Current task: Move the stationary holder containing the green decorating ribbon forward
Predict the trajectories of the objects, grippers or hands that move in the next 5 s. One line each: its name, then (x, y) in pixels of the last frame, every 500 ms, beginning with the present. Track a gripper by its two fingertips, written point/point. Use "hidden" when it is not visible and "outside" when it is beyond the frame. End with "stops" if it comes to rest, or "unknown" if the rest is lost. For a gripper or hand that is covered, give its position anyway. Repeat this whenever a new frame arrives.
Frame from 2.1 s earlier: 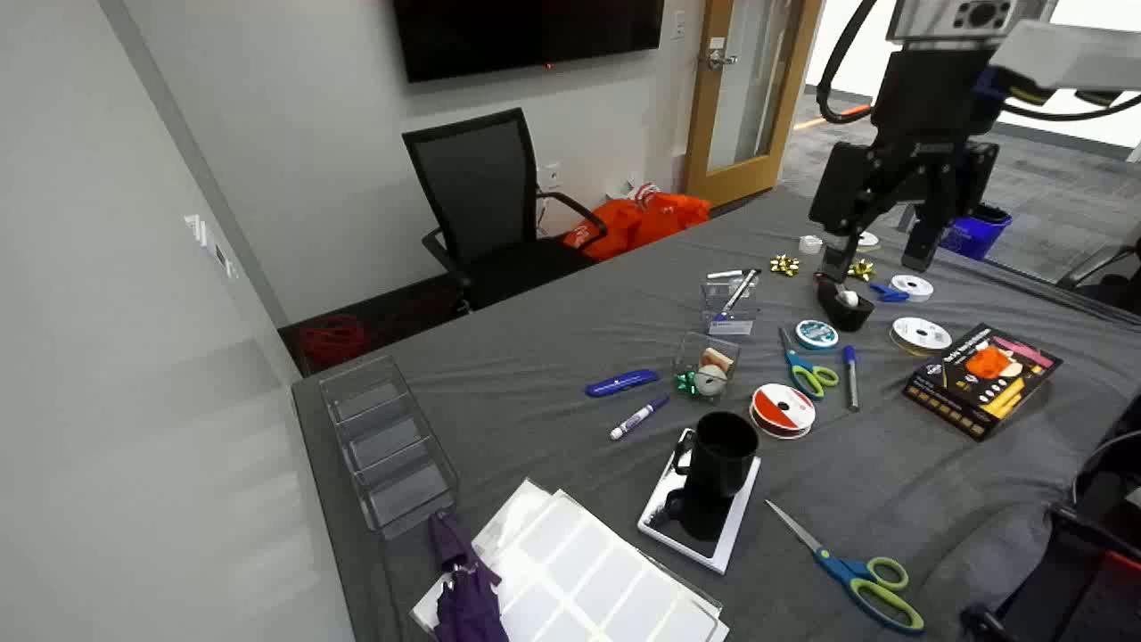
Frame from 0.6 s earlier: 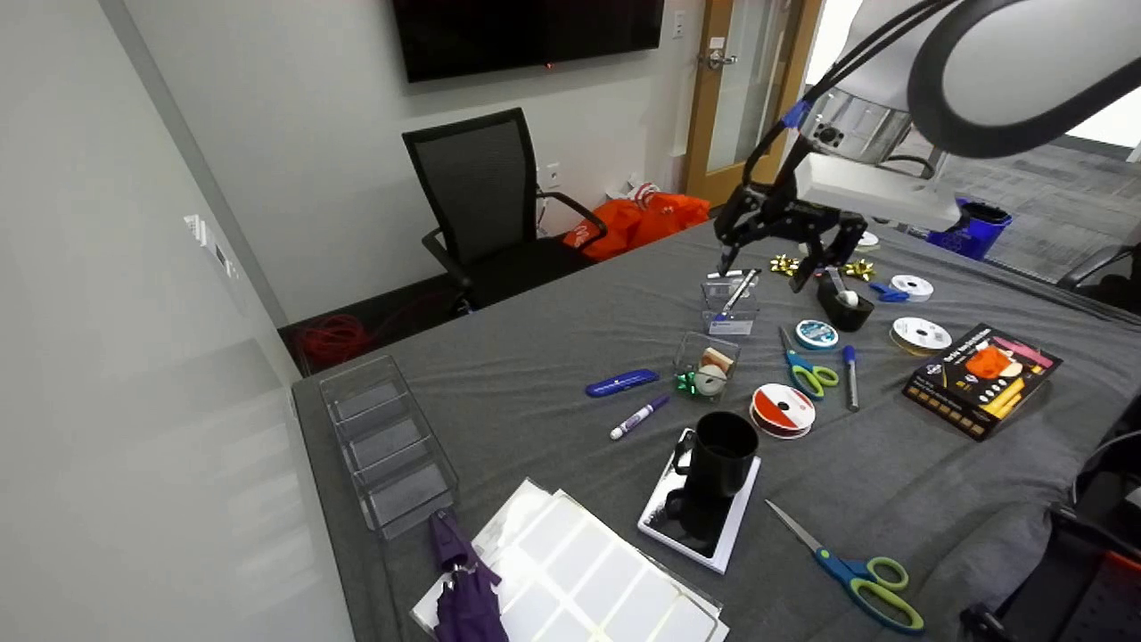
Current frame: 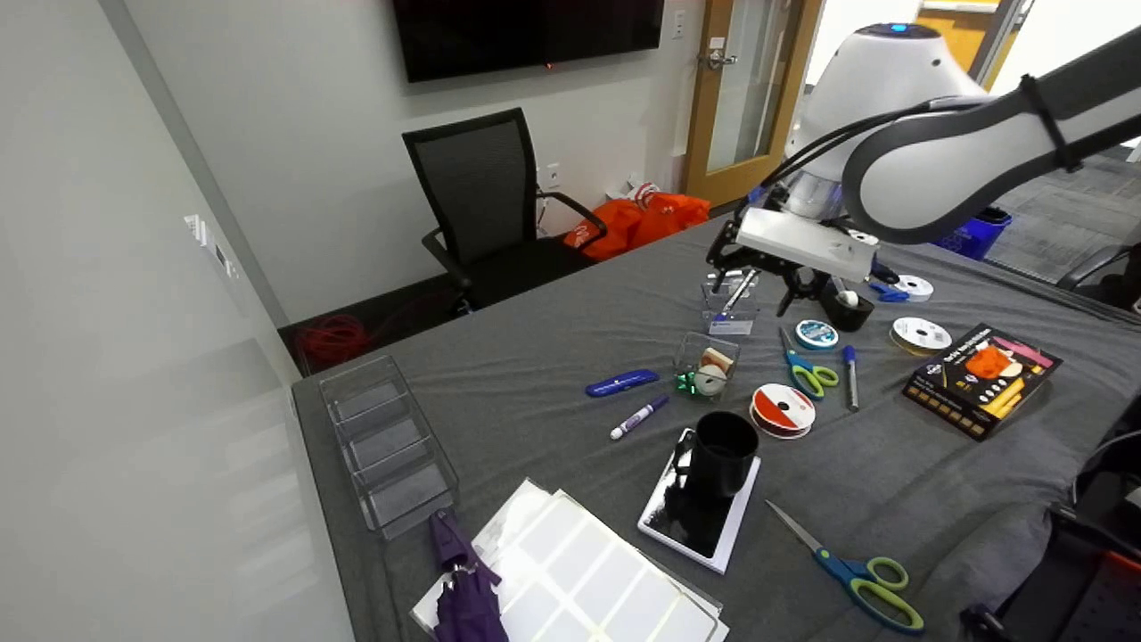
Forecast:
gripper: (776, 308)/(718, 287) (773, 306)/(720, 287) (767, 304)/(715, 285) (767, 335)/(715, 317) (774, 356)/(722, 340) (782, 359)/(730, 343) (771, 358)/(731, 345) (748, 357)/(736, 352) (738, 353)/(735, 352) (737, 349)/(734, 349) (757, 343)/(755, 343)

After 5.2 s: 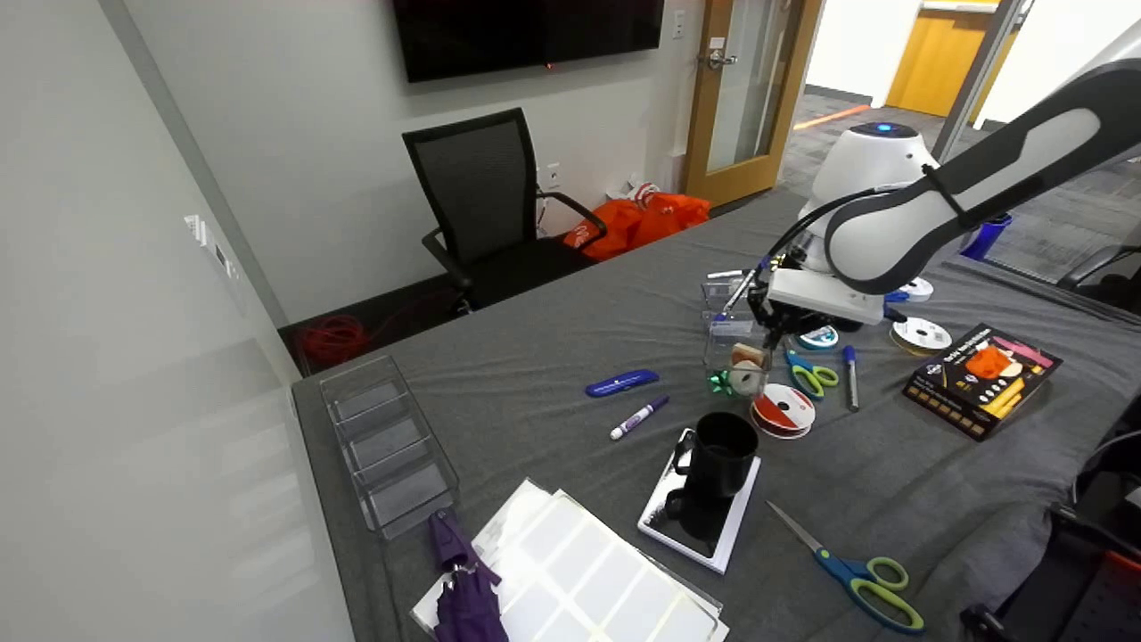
clear stationery holder with green ribbon bow: (736, 366) (813, 376) (890, 386) (910, 383) (922, 372) (925, 364) (916, 371) (901, 386) (892, 403) (891, 412) (890, 412)
gripper: (770, 343)/(767, 343) (828, 360)/(826, 360) (906, 351)/(904, 351) (922, 349)/(921, 349) (929, 339)/(927, 339) (936, 325)/(934, 326) (930, 333)/(928, 334) (906, 352)/(904, 353) (900, 369)/(898, 370) (907, 374)/(898, 381) (922, 359)/(902, 375)

